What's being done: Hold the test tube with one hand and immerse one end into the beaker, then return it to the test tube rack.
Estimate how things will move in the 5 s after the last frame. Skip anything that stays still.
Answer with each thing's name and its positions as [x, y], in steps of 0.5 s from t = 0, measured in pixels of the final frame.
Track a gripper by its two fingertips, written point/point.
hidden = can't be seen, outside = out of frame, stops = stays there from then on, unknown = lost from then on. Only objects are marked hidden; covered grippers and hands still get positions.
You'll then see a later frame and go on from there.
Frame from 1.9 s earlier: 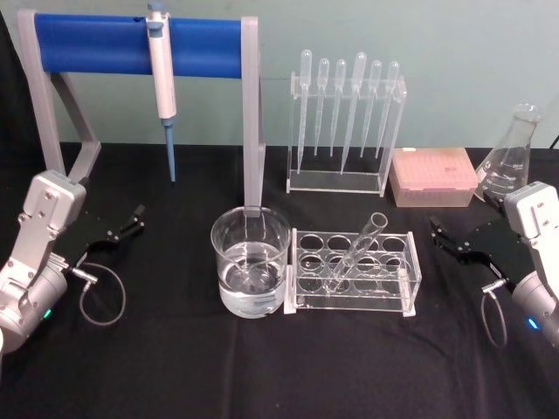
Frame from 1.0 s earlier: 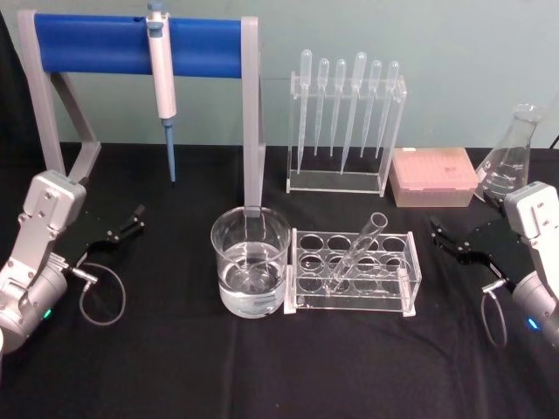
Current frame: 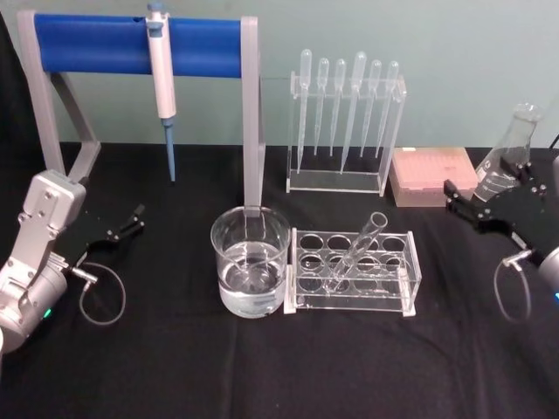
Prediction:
glass test tube: [355, 254] [355, 254] [355, 254] [355, 254] [355, 254] [355, 254] [355, 253] [355, 253] [354, 244] [353, 217] [356, 189]
robot's right gripper: [449, 190]/[502, 164] [453, 215]/[499, 185] [420, 275]/[453, 230] [376, 277]/[408, 235] [352, 262]/[386, 222] [345, 259]/[380, 221] [352, 251]/[373, 227] [361, 244]/[369, 235] [358, 232]/[366, 222] [354, 204]/[361, 194] [357, 170]/[365, 159]

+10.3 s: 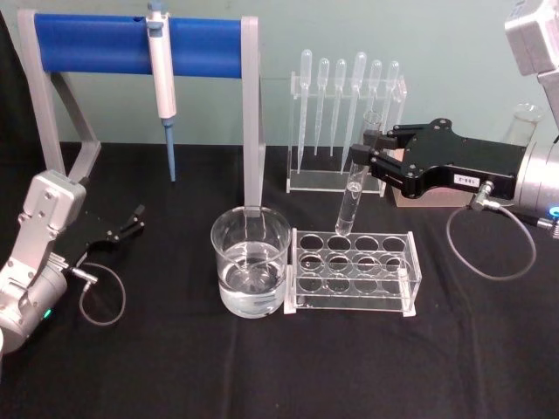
glass test tube: [357, 174] [357, 174] [357, 174] [357, 174] [341, 159] [308, 150] [271, 166] [262, 197] [260, 223] [259, 237] [259, 242]
robot's right gripper: [359, 157]/[367, 146] [359, 157]/[367, 146] [359, 157]/[367, 146] [359, 157]/[367, 146] [354, 147]/[362, 135] [304, 124]/[312, 112] [266, 148]/[274, 137] [258, 181]/[265, 170] [255, 208]/[262, 196] [255, 228]/[261, 217] [256, 232]/[263, 221]

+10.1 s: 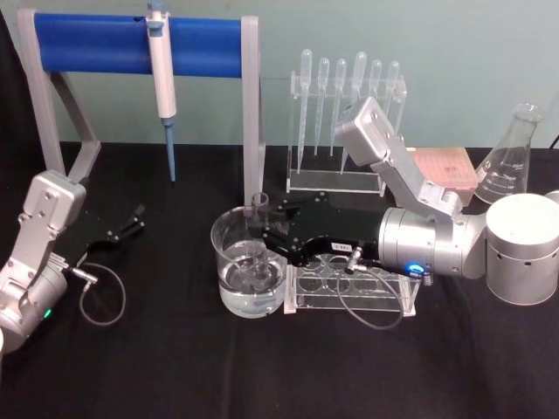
glass test tube: [260, 242] [260, 242] [260, 242] [260, 242] [260, 242] [260, 242] [260, 242] [260, 242] [260, 242] [258, 235] [259, 202]
robot's right gripper: [255, 231]/[262, 220] [255, 231]/[262, 220] [255, 231]/[262, 220] [255, 231]/[262, 220] [255, 231]/[262, 220] [255, 231]/[262, 220] [255, 231]/[262, 220] [255, 231]/[262, 220] [255, 231]/[262, 220] [253, 224]/[260, 213] [255, 187]/[263, 175]

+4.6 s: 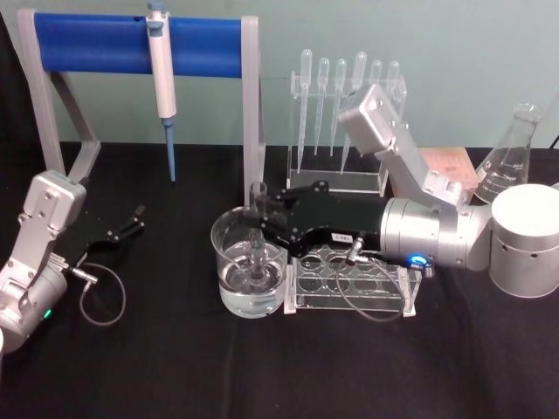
glass test tube: [258, 233] [259, 195] [286, 165] [350, 197] [360, 209] [352, 218] [348, 231] [347, 239] [344, 248] [344, 252] [345, 257]
robot's right gripper: [253, 220]/[260, 208] [258, 174]/[265, 162] [293, 151]/[301, 137] [354, 185]/[362, 172] [361, 197]/[368, 185] [353, 205]/[361, 194] [347, 219]/[355, 208] [346, 228]/[354, 216] [342, 239]/[350, 228] [340, 241]/[350, 226] [332, 236]/[357, 199]

